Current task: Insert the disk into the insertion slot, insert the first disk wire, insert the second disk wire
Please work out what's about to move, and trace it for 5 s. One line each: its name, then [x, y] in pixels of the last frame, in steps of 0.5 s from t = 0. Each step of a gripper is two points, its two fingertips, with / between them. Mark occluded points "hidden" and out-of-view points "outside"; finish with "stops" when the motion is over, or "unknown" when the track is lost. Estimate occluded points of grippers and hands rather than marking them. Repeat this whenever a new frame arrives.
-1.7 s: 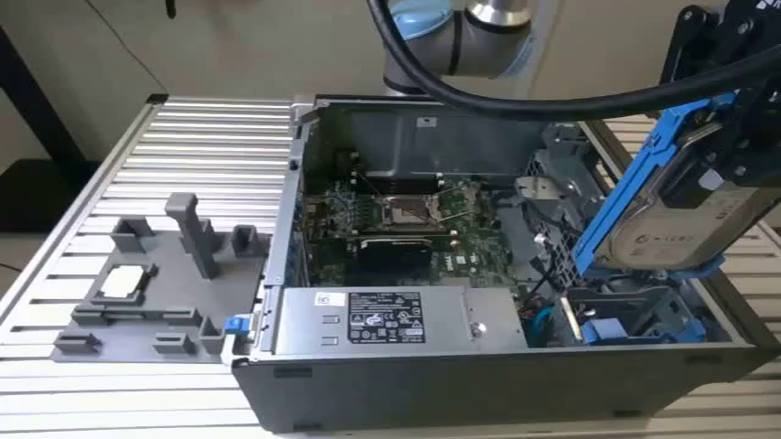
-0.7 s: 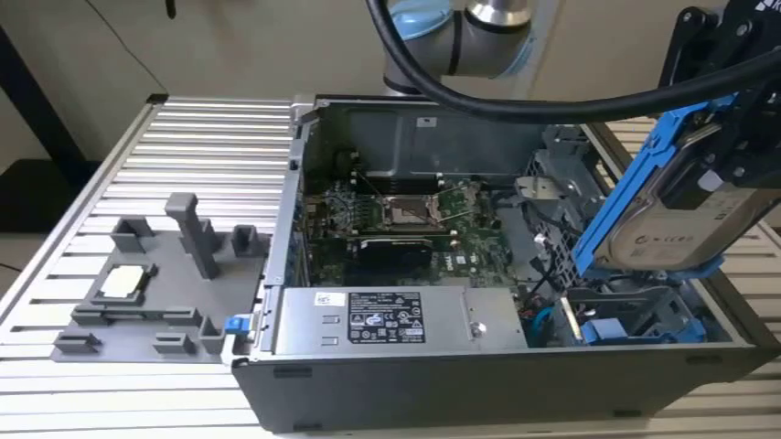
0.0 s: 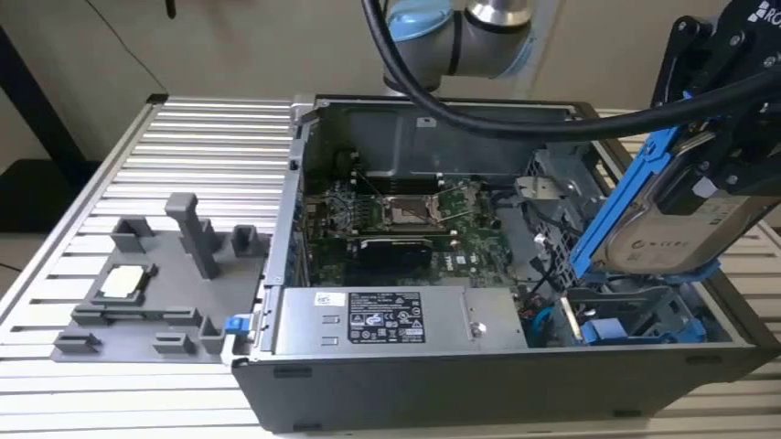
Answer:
hard disk in blue caddy: [680, 205] [679, 209] [680, 214] [681, 220] [682, 226] [678, 232] [676, 236] [673, 239] [670, 242] [668, 246] [665, 249]
gripper: [655, 187]/[673, 209] [654, 194]/[671, 216] [656, 200]/[673, 223] [658, 206]/[675, 228] [659, 212]/[675, 234] [657, 219]/[674, 241] [653, 224]/[669, 246] [652, 226]/[668, 248] [650, 227]/[666, 249] [647, 231]/[662, 253] [646, 235]/[661, 257]

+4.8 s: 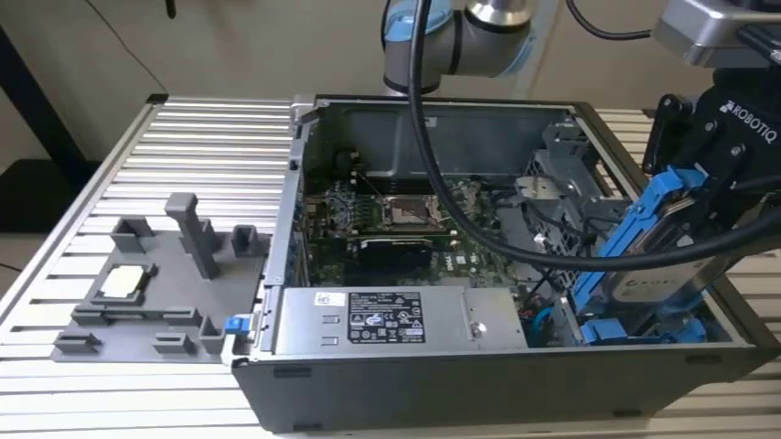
hard disk in blue caddy: [666, 248] [663, 251] [661, 254] [658, 258] [655, 261] [651, 266] [647, 271] stops
gripper: [646, 233]/[662, 255] [644, 237]/[659, 258] [640, 239]/[655, 260] [636, 241]/[650, 263] [631, 247]/[644, 268] [626, 253]/[639, 275] [621, 260]/[633, 281] stops

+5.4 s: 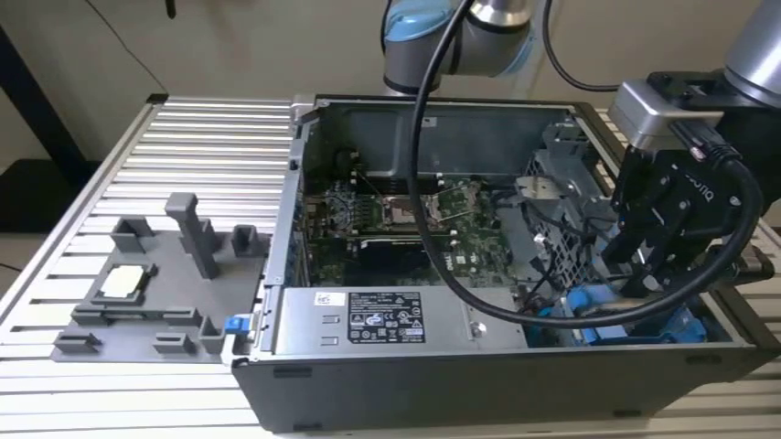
gripper: [616, 262]/[631, 287] [614, 257]/[634, 291] [617, 254]/[638, 288] [624, 245]/[645, 279] [628, 237]/[651, 272] [634, 236]/[657, 270] [646, 233]/[670, 267] [659, 228]/[683, 261] [659, 224]/[684, 256] [654, 218]/[679, 249] [652, 218]/[677, 249]

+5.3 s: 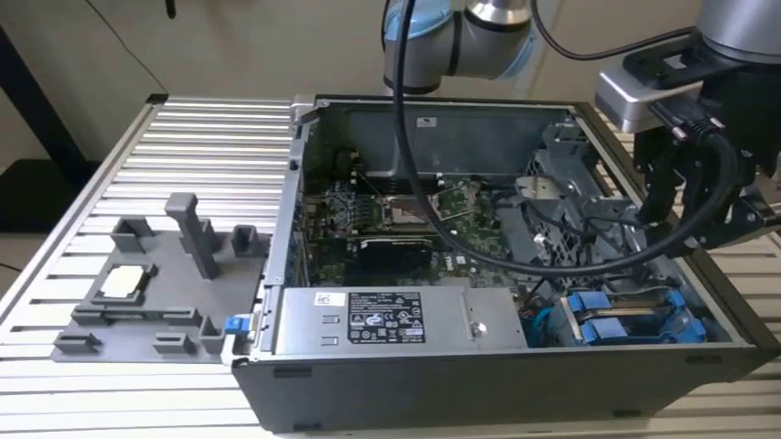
gripper: [651, 219]/[677, 249] [650, 221]/[675, 251] [650, 221]/[675, 251] [655, 228]/[669, 245] [659, 233]/[665, 240] [659, 233]/[665, 240] [659, 233]/[665, 240] [658, 234]/[665, 242] [658, 237]/[665, 245] [659, 240]/[665, 248] [660, 243]/[666, 251]

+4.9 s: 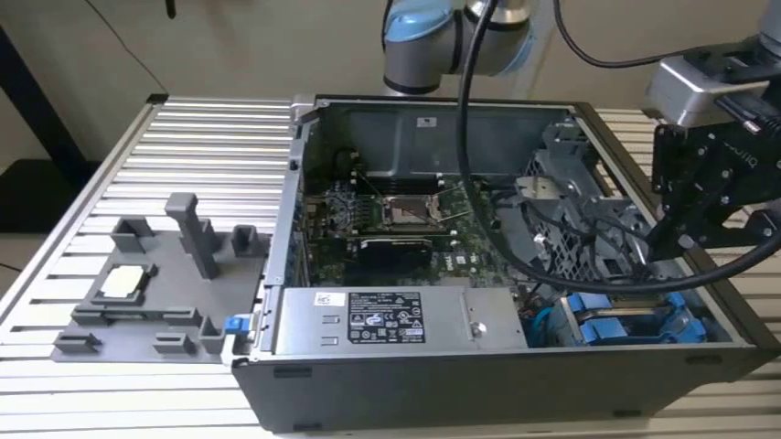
gripper: [660, 243]/[666, 250] [661, 246]/[668, 254] [664, 249]/[671, 257] [668, 252]/[674, 260] [670, 254]/[676, 262] [670, 255]/[676, 264] [670, 255]/[676, 264] [669, 256]/[675, 264] [667, 258]/[674, 266] [665, 260]/[671, 269] [662, 263]/[669, 271]

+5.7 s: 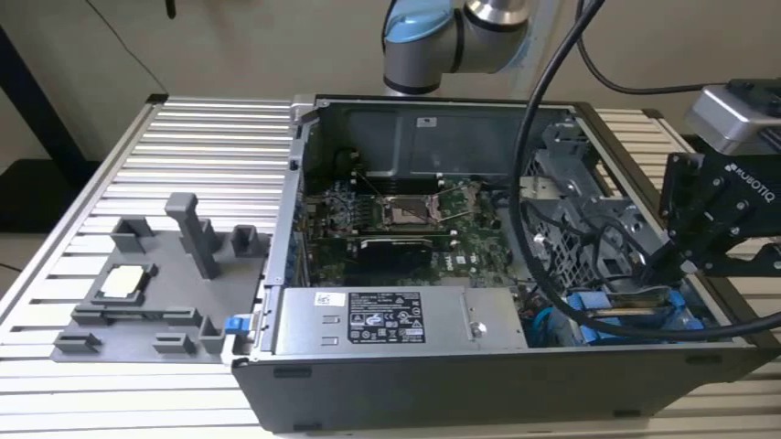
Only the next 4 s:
gripper: [659, 266]/[665, 274] [657, 268]/[663, 276] [656, 271]/[661, 279] [653, 274]/[659, 282] [653, 276]/[658, 284] stops

